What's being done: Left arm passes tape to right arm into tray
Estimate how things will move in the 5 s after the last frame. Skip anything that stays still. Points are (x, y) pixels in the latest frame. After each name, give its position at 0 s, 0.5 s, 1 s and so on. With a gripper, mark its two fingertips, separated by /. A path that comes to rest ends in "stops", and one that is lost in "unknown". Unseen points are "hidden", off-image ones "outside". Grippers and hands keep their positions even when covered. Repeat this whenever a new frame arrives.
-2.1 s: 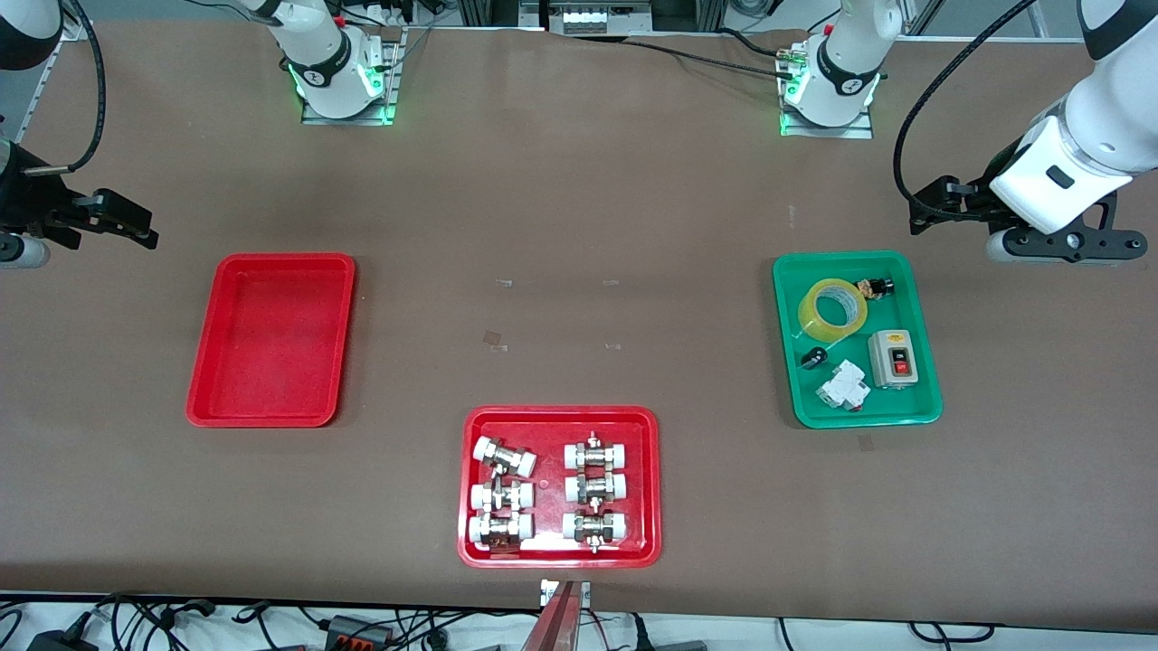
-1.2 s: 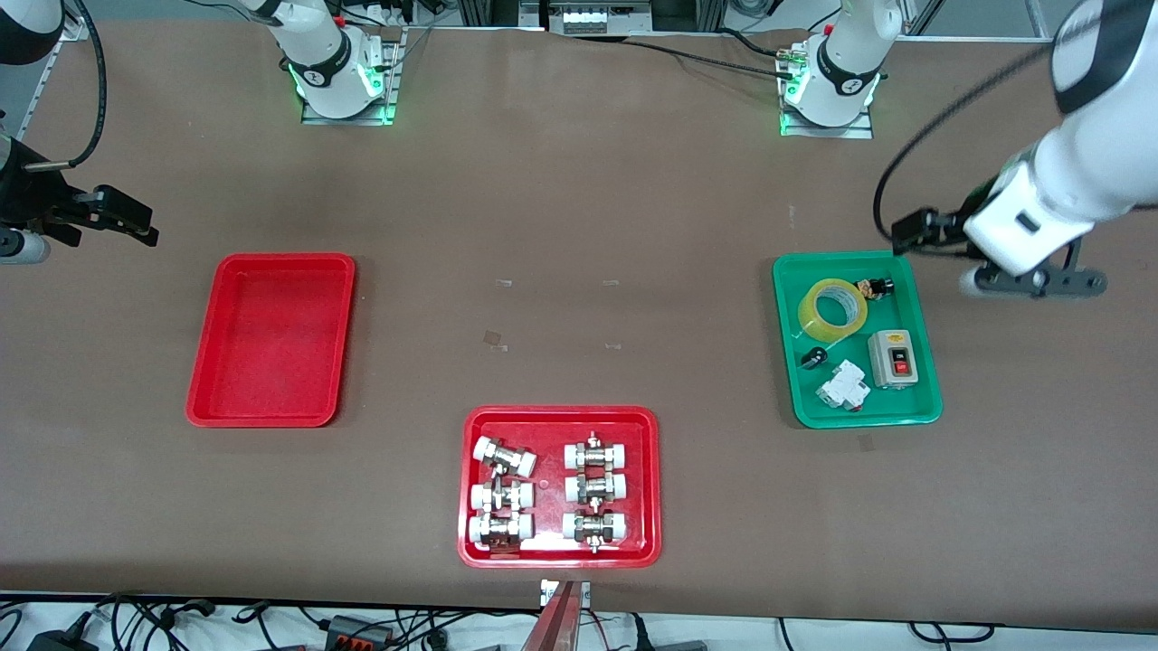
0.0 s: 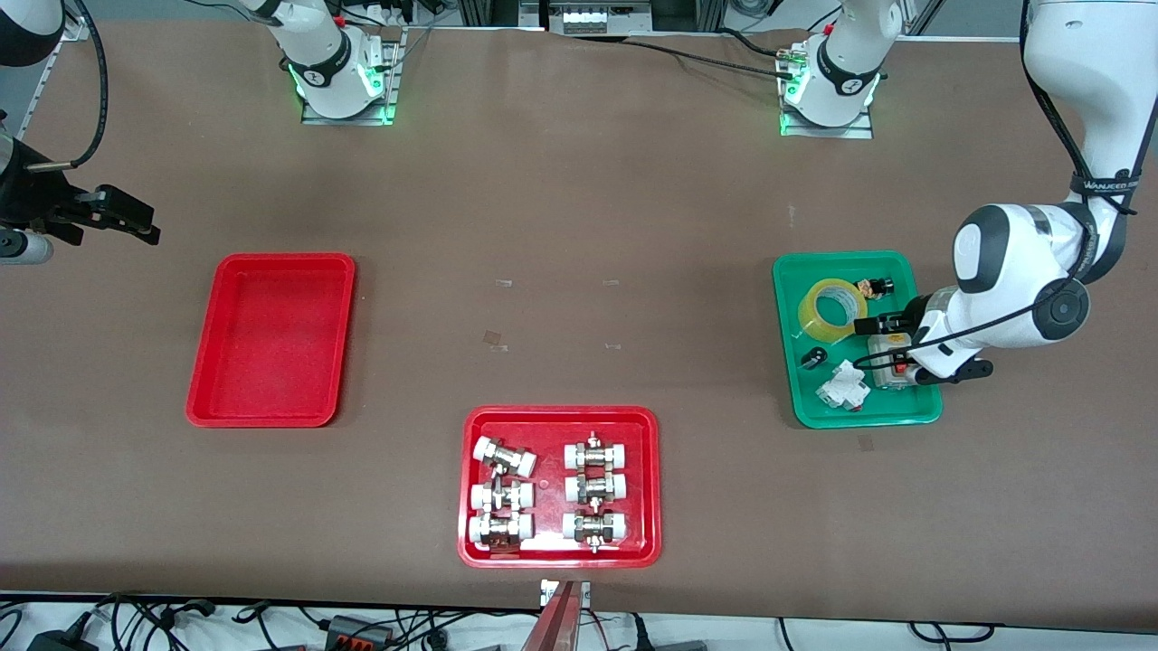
yellow tape roll: (832, 309) (832, 309) (832, 309) (832, 309) (833, 310) (835, 315) (865, 311) (901, 287) (827, 273) (686, 301) (593, 336)
robot's left gripper: (856, 327)/(902, 320) (849, 319)/(894, 311) (843, 315)/(886, 304) (840, 312)/(882, 301) (846, 310)/(867, 305) (852, 309)/(862, 307) (883, 303)/(894, 300) (953, 271)/(966, 269) (853, 278)/(867, 280) (713, 303)/(724, 307) (613, 337)/(624, 339)
robot's right gripper: (82, 238)/(153, 238) (82, 238)/(153, 238) (83, 238)/(153, 238) (83, 238)/(153, 238) (82, 238)/(153, 238) (83, 238)/(153, 238) (83, 238)/(153, 238) (93, 241)/(161, 241) (169, 263)/(226, 258) (261, 275)/(313, 263) (334, 282)/(377, 266)

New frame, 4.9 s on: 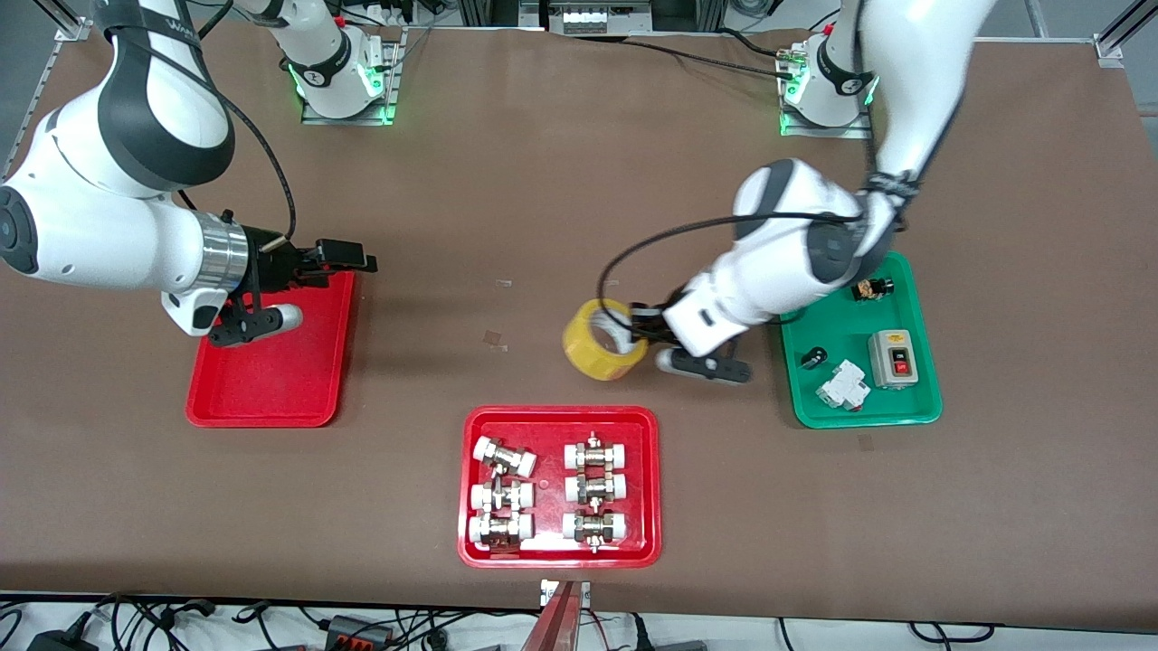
yellow tape roll: (604, 338) (538, 326) (520, 336) (496, 334) (493, 344) (489, 344) (487, 344) (489, 349) (489, 353) (456, 361) (424, 368)
robot's left gripper: (629, 337)/(640, 340) (562, 320)/(573, 321) (544, 331)/(554, 331) (518, 327)/(529, 326) (513, 334)/(523, 333) (510, 335)/(520, 334) (510, 336)/(520, 335) (510, 337)/(520, 336) (516, 353)/(536, 350) (568, 361)/(614, 351) (756, 314)/(805, 295)
robot's right gripper: (328, 280)/(372, 265) (374, 300)/(408, 277) (398, 327)/(428, 301) (422, 338)/(449, 311) (439, 347)/(463, 319) (451, 354)/(475, 325) (457, 355)/(477, 328) (464, 351)/(478, 333) (468, 357)/(482, 339) (465, 356)/(479, 339) (415, 370)/(429, 354)

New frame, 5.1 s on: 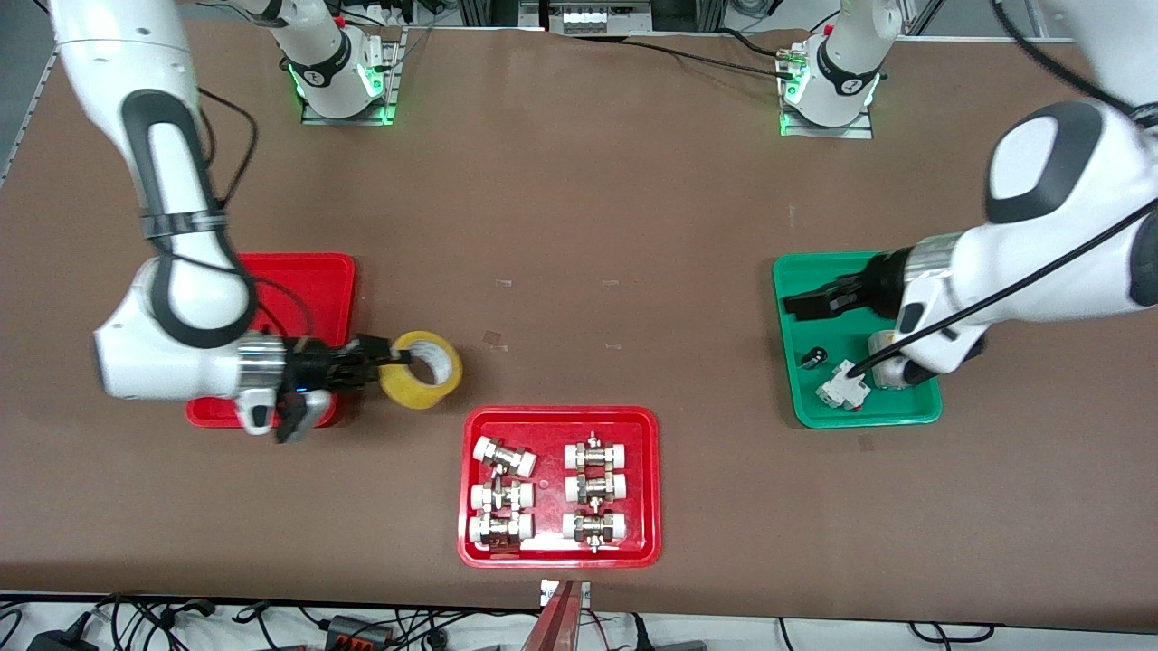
yellow tape roll: (420, 369) (286, 362) (270, 337) stops
robot's left gripper: (778, 306)/(829, 287) (896, 266)/(968, 261) (891, 239)/(962, 234) (906, 253)/(979, 247) (924, 253)/(995, 245) (914, 240)/(986, 233) (912, 236)/(985, 230) (916, 241)/(989, 235) (930, 245)/(1001, 238) (925, 246)/(996, 240) (919, 245)/(990, 239)
robot's right gripper: (398, 372)/(412, 357) (264, 360)/(272, 354) (250, 332)/(253, 330) (263, 327)/(266, 325) (250, 325)/(266, 317) (251, 331)/(274, 320) (215, 334)/(254, 321) (136, 309)/(196, 310) (63, 301)/(136, 303) (33, 312)/(108, 316) (41, 287)/(115, 291)

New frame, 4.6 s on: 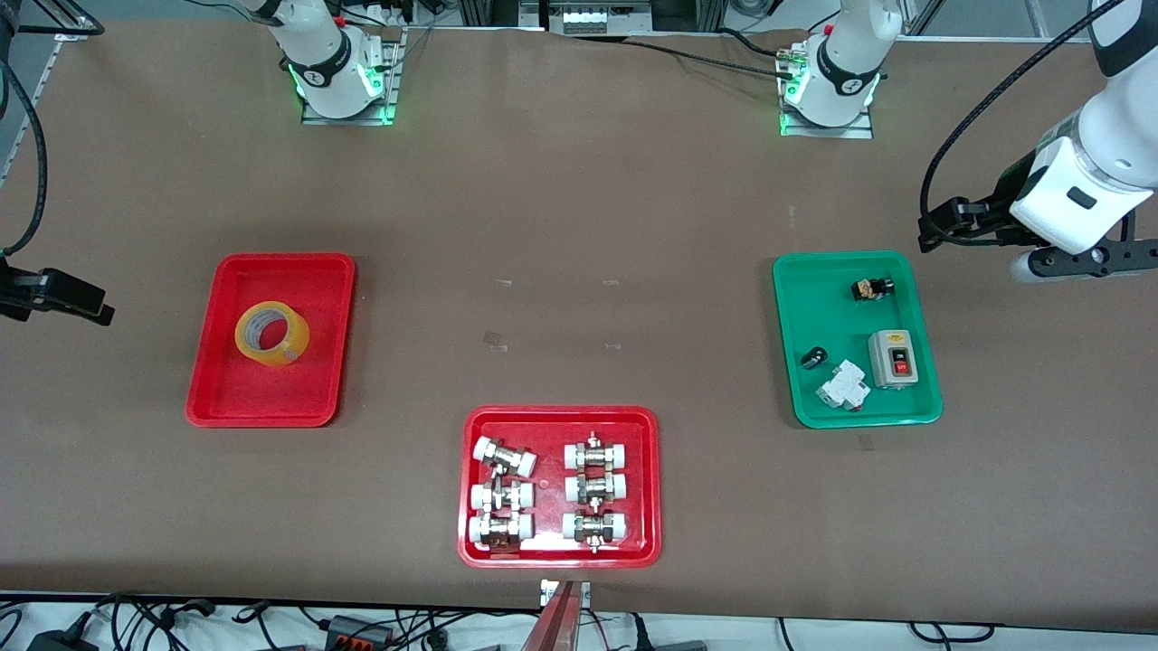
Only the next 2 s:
robot's right gripper: (31, 311)/(107, 316) (49, 279)/(122, 284) (75, 245)/(144, 248) stops

